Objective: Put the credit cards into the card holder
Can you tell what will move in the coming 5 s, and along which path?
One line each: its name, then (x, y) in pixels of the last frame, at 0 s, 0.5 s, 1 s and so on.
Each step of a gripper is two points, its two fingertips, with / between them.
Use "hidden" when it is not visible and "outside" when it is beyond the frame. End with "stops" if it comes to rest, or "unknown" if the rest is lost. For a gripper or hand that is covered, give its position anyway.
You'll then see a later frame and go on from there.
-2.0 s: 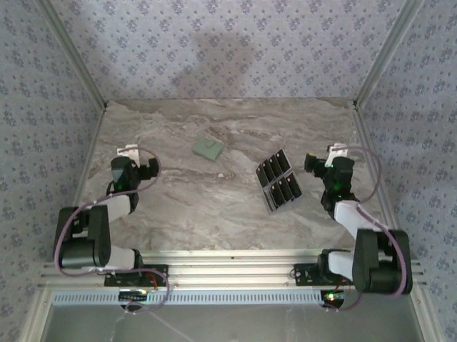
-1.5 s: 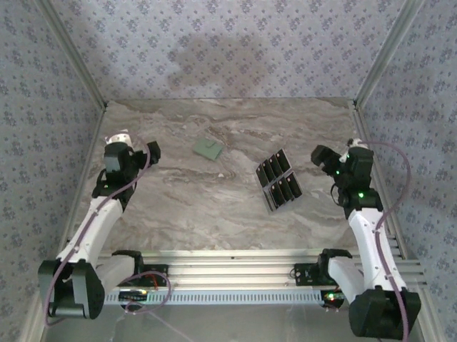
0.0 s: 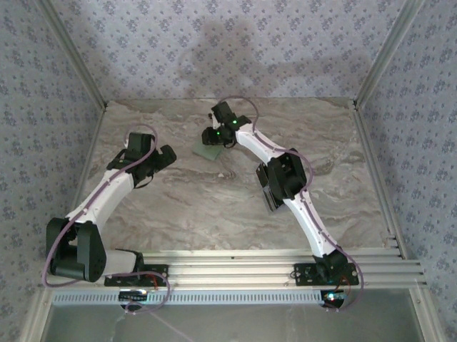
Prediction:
green card holder: (208, 148) (213, 166) (212, 202) (212, 202) (213, 202) (216, 199) (220, 195) (219, 191) (215, 185) (213, 184) (212, 183)
robot's left gripper: (148, 169)/(169, 155) (149, 169)/(170, 155) (151, 174)/(172, 161) (148, 181)/(169, 167) (149, 182)/(169, 167) (148, 182)/(169, 167) (152, 181)/(172, 166) (174, 183)/(193, 170) (184, 181)/(199, 168) (196, 176)/(207, 166) (203, 171)/(204, 170)
robot's right gripper: (206, 141)/(214, 140) (217, 160)/(220, 160) (215, 192)/(227, 189) (211, 197)/(223, 189) (210, 201)/(219, 193) (214, 196)/(218, 193) (221, 190)/(222, 190) (218, 185)/(218, 185) (215, 179)/(216, 179) (213, 179)/(213, 179) (212, 177)/(212, 177)

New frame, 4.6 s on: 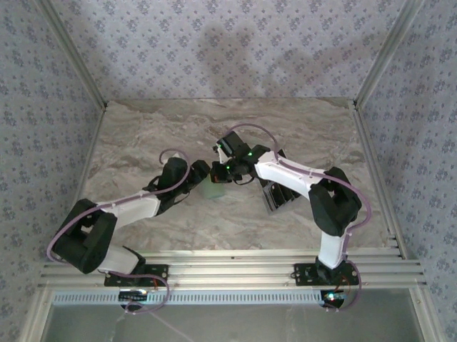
robot's left gripper: (197, 176)/(207, 166) (203, 170)/(203, 170) (201, 169)/(202, 169) (201, 169)/(202, 169) (200, 168)/(201, 167) (200, 168)/(201, 168) (200, 168)/(200, 167) (192, 182)/(204, 176) (191, 183)/(206, 178) (195, 180)/(210, 174) (196, 181)/(211, 176)
robot's right gripper: (213, 179)/(213, 179) (213, 177)/(213, 177) (227, 174)/(228, 174) (207, 179)/(217, 178) (207, 180)/(217, 179) (211, 183)/(211, 183) (227, 183)/(227, 183) (222, 182)/(223, 182) (220, 179)/(221, 179) stops

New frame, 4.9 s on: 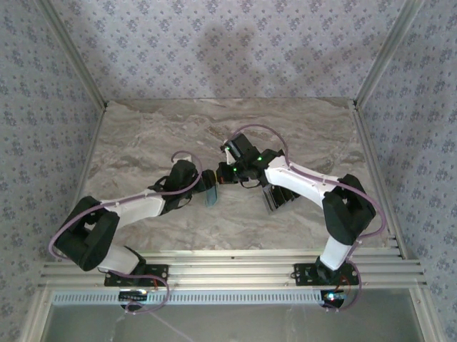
green card holder: (211, 192) (208, 194) (204, 196) stops
robot's left gripper: (197, 181)/(212, 176) (184, 195)/(198, 189) (177, 200)/(191, 194) (173, 202)/(188, 196) (171, 204)/(187, 198) (171, 201)/(187, 195) (171, 200)/(186, 195) (171, 200)/(185, 195) (172, 201)/(185, 196) (172, 201)/(185, 196) (165, 198)/(179, 191)
robot's right gripper: (219, 178)/(219, 178) (228, 184)/(228, 184) (230, 186)/(231, 186) (237, 191)/(238, 191) (226, 182)/(237, 183) (211, 181)/(222, 181) (207, 186)/(217, 187) (208, 189)/(218, 190) (209, 191)/(219, 191) (203, 191)/(211, 192) (200, 190)/(208, 192)

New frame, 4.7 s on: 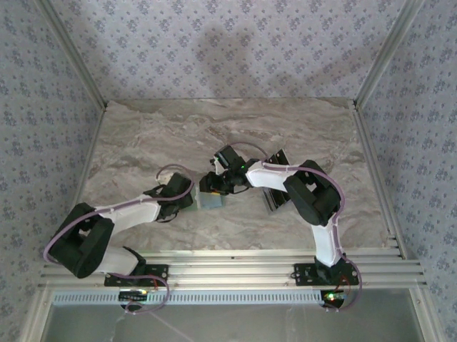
robot's left gripper: (171, 201)/(185, 196) (162, 201)/(176, 193) (161, 200)/(174, 191) (165, 203)/(180, 195) (168, 203)/(183, 196) (168, 202)/(182, 196) (168, 201)/(182, 195) (181, 204)/(195, 200) (188, 201)/(203, 199) (187, 202)/(199, 201) (185, 205)/(196, 203)
robot's right gripper: (201, 190)/(210, 192) (196, 190)/(204, 191) (186, 192)/(195, 193) (205, 184)/(215, 184) (209, 189)/(219, 188) (201, 193)/(211, 192) stops

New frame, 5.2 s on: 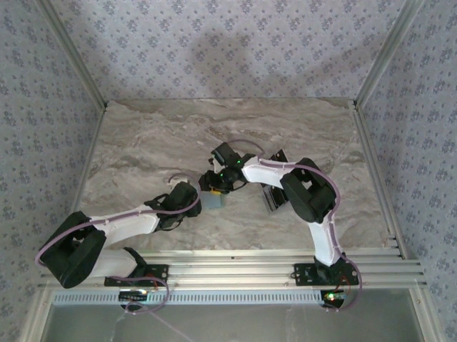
black credit card: (270, 199) (270, 199) (270, 199) (270, 199) (270, 199) (270, 199) (270, 199) (269, 199) (269, 199) (258, 196) (256, 189)
robot's left gripper: (185, 205)/(196, 203) (184, 205)/(197, 203) (169, 204)/(185, 199) (166, 207)/(182, 201) (166, 197)/(184, 190) (170, 193)/(189, 186) (171, 194)/(189, 187) (171, 195)/(190, 188) (172, 194)/(190, 187) stops
robot's right gripper: (201, 190)/(211, 192) (200, 191)/(211, 193) (183, 189)/(194, 191) (182, 191)/(193, 193) (236, 180)/(248, 178) (264, 201)/(271, 197) (267, 199)/(272, 197) (261, 197)/(268, 194) (262, 199)/(268, 196) (267, 201)/(268, 200) (266, 196)/(267, 195)

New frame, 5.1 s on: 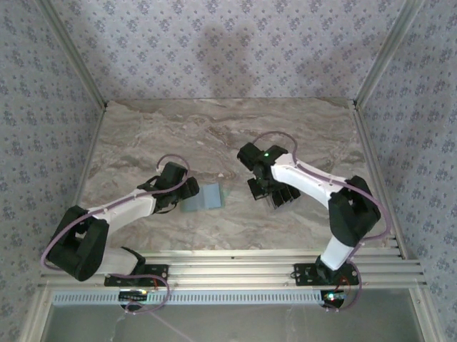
black credit card: (256, 188) (234, 182) (217, 186) (212, 190) (214, 193) (214, 193) (213, 192) (209, 191) (207, 189) (205, 192) (204, 192)
robot's left gripper: (175, 193)/(193, 186) (171, 193)/(190, 187) (171, 196)/(190, 191) (172, 194)/(192, 191) (172, 196)/(192, 194) (167, 202)/(186, 199) stops
robot's right gripper: (265, 193)/(266, 193) (235, 181)/(235, 181) (213, 183)/(213, 183) (213, 190)/(213, 190) (217, 191)/(217, 192) (218, 192)/(218, 192) (216, 190)/(216, 191) (211, 189)/(212, 189) (209, 188)/(209, 188) (207, 192)/(208, 192) (207, 192)/(207, 192)

